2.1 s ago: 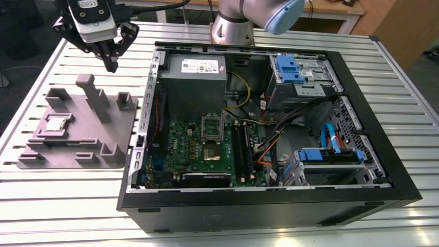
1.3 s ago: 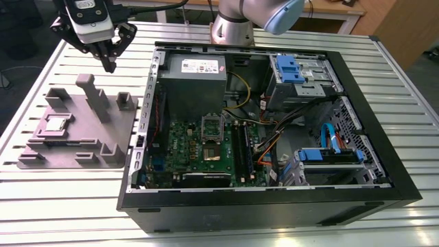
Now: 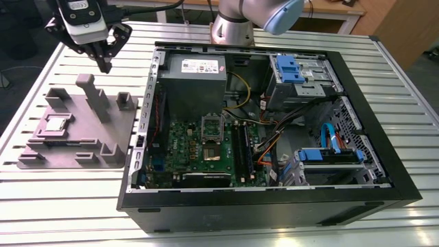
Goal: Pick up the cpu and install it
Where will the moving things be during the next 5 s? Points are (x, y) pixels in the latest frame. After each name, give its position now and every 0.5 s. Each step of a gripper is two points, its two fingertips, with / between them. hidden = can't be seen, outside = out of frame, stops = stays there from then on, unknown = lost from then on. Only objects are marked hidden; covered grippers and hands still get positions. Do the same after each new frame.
gripper: (109, 75)/(109, 75) (106, 75)/(106, 75) (104, 75)/(104, 75) (100, 75)/(100, 75) (96, 75)/(96, 75) (92, 76)/(92, 76) (84, 76)/(84, 76) (80, 76)/(80, 76) stops

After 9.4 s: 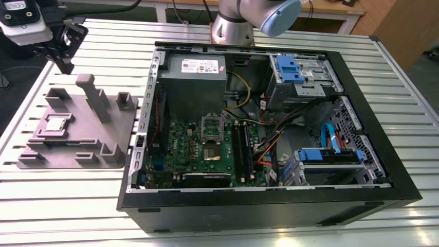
gripper: (71, 77)/(71, 77) (70, 77)/(70, 77) (69, 77)/(68, 77) (67, 77)/(67, 77) (63, 77)/(63, 77) (61, 77)/(61, 77) (59, 77)/(58, 77) (56, 77)/(56, 77) (52, 77)/(52, 77) (46, 77)/(46, 77) (41, 77)/(41, 77)

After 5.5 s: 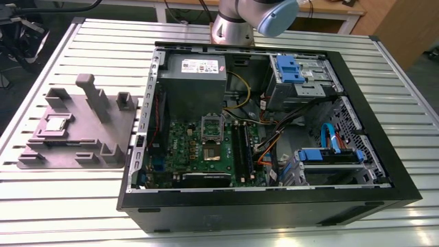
gripper: (38, 77)/(38, 77) (37, 77)/(37, 77) (37, 77)/(37, 77) (37, 77)/(37, 77) (42, 78)/(31, 77) (48, 77)/(24, 76) (48, 77)/(24, 76) (48, 77)/(24, 76) (48, 77)/(24, 76) (45, 77)/(21, 76) (42, 78)/(19, 76)

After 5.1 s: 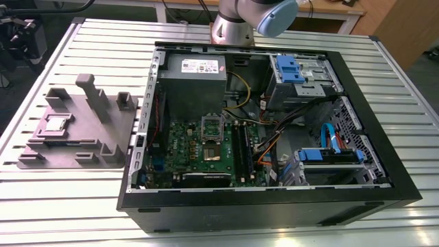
gripper: (43, 78)/(19, 76) (43, 79)/(20, 78) (44, 80)/(20, 79) (44, 80)/(20, 79) (45, 81)/(21, 80) (45, 81)/(21, 80) (46, 82)/(22, 81) (46, 83)/(22, 82) stops

